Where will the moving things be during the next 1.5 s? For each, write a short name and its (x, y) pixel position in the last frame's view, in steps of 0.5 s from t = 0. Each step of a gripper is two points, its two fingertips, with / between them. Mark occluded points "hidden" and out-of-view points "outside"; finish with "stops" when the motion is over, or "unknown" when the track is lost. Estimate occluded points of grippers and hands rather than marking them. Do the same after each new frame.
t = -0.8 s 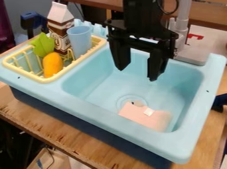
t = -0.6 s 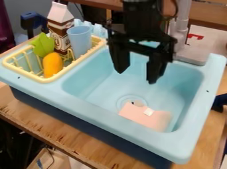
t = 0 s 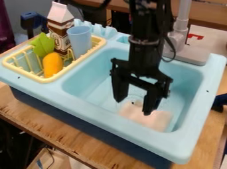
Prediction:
pink folded cloth: (143, 120) (145, 119) (155, 112) (163, 106)
robot gripper: (119, 101)/(146, 114) (120, 113)/(145, 126) (135, 104)/(159, 118) (146, 97)/(170, 112)

